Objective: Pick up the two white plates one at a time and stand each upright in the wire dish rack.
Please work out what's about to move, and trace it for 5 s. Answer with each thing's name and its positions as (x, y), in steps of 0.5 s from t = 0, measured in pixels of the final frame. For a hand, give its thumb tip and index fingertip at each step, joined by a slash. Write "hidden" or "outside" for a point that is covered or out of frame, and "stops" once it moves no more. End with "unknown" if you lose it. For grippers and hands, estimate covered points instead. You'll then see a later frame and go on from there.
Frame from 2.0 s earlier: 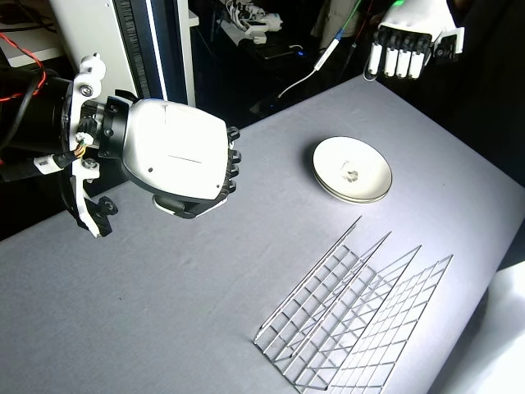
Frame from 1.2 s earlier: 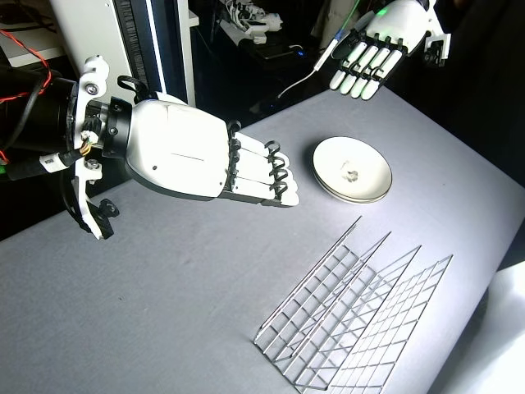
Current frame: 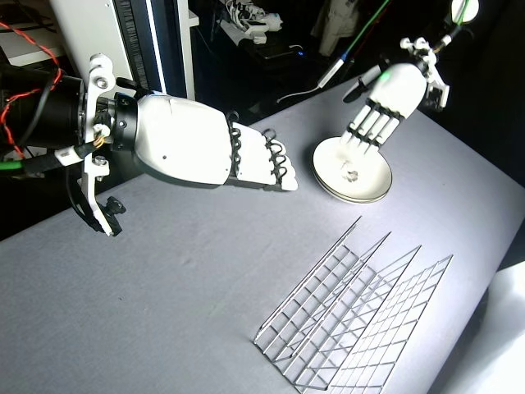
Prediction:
left robot hand: (226, 131)/(281, 149) (279, 148)/(328, 149) (287, 160)/(331, 155) (289, 163)/(332, 158) (295, 159)/(338, 154) (315, 149)/(358, 144) (308, 159)/(350, 151) (305, 162)/(346, 153) (305, 162)/(347, 152) (305, 161)/(346, 152) (309, 160)/(349, 152)
right robot hand: (346, 100)/(342, 142) (349, 106)/(347, 152) (349, 109)/(347, 155) (348, 110)/(347, 156) (345, 113)/(345, 158) (335, 121)/(340, 159) (341, 116)/(342, 157) (348, 110)/(346, 155) (349, 109)/(348, 154) (340, 116)/(344, 155) (333, 123)/(339, 159)

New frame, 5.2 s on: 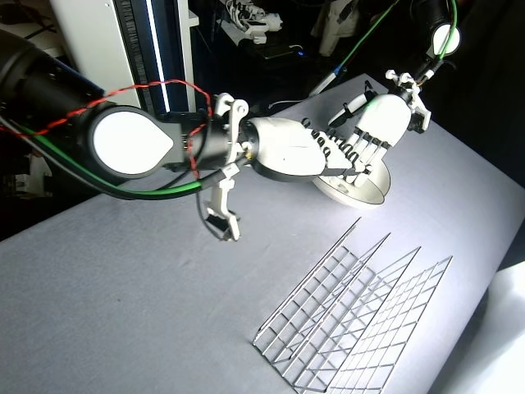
white plate: (348, 174) (348, 174) (348, 174) (348, 174) (347, 174) (345, 173) (345, 171) (349, 164) (354, 156) (369, 147) (383, 139)
left robot hand: (312, 159)/(351, 153) (316, 170)/(354, 158) (321, 180)/(357, 163) (327, 186)/(357, 166) (333, 183)/(354, 165) (335, 177)/(350, 161) (337, 170)/(350, 158) (340, 157)/(356, 145) (345, 141)/(363, 131) (359, 130)/(379, 119) (373, 118)/(395, 107)
right robot hand: (331, 126)/(337, 162) (331, 126)/(337, 162) (332, 126)/(337, 162) (332, 126)/(337, 163) (333, 125)/(338, 162) (336, 121)/(343, 156) (353, 104)/(366, 148) (369, 88)/(389, 132) (383, 74)/(409, 116) stops

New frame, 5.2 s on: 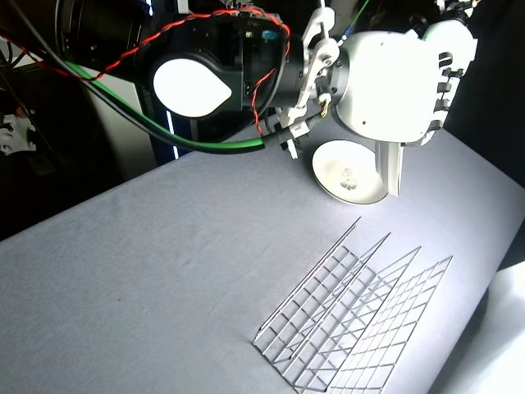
white plate: (389, 135) (393, 160) (399, 186) (395, 217) (378, 260) (373, 277) (336, 327) (340, 318) stops
left robot hand: (378, 113)/(402, 103) (385, 134)/(411, 127) (393, 160)/(421, 154) (392, 191)/(421, 187) (376, 236)/(404, 234) (369, 261)/(398, 257) (333, 310)/(361, 305) (330, 288)/(381, 304) (325, 263)/(409, 300) (354, 216)/(477, 221) (337, 185)/(449, 151)
right robot hand: (384, 72)/(408, 117) (371, 72)/(390, 123) (357, 86)/(377, 135) (350, 92)/(367, 139) (347, 100)/(360, 145) (345, 110)/(357, 155) (345, 116)/(356, 161) (348, 116)/(361, 162) stops

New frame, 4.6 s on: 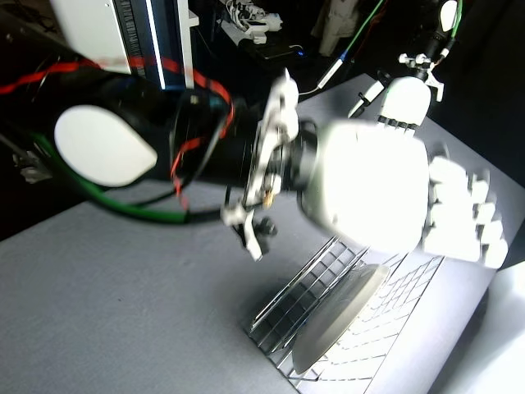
left robot hand: (361, 205)/(492, 201) (331, 180)/(438, 138) (303, 167)/(390, 110) (292, 174)/(369, 131) (306, 181)/(371, 145) (321, 189)/(371, 154) (330, 188)/(367, 157) (347, 175)/(366, 155) (349, 170)/(366, 153) (351, 167)/(366, 152) (348, 166)/(364, 154)
right robot hand: (351, 117)/(366, 162) (349, 117)/(364, 162) (346, 116)/(363, 162) (344, 116)/(363, 162) (344, 117)/(363, 162) (344, 117)/(363, 162) (344, 117)/(363, 162) (344, 117)/(363, 162) (344, 117)/(363, 162) (349, 116)/(369, 161) (371, 112)/(398, 156)

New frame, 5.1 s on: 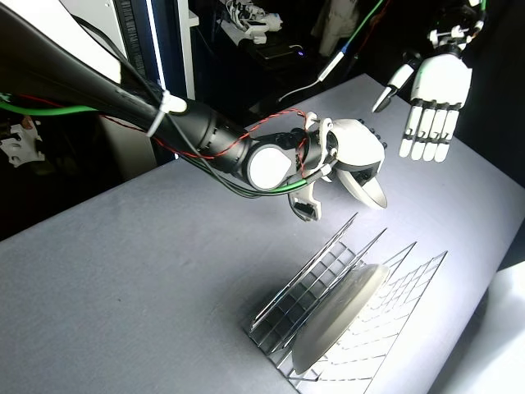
white plate: (340, 318) (340, 318) (340, 318) (340, 318) (340, 318) (340, 318) (337, 324) (332, 331) (326, 336) (320, 341) (318, 341)
white plate: (358, 171) (354, 156) (364, 151) (376, 152) (373, 176) (370, 213) (364, 230) (357, 242) stops
left robot hand: (348, 166)/(363, 154) (345, 146)/(364, 135) (355, 135)/(376, 125) (369, 132)/(392, 125) (369, 156)/(393, 150) (366, 195)/(391, 191) (359, 214)/(384, 210) (351, 229)/(376, 225) (354, 214)/(405, 205) (360, 193)/(443, 176) (331, 144)/(415, 108)
right robot hand: (375, 111)/(404, 155) (376, 110)/(404, 155) (372, 110)/(398, 156) (370, 110)/(396, 156) (369, 110)/(394, 156) (369, 109)/(393, 155) (369, 109)/(393, 155) (369, 109)/(393, 155) (367, 108)/(390, 153) (364, 105)/(387, 151) (354, 89)/(367, 139)

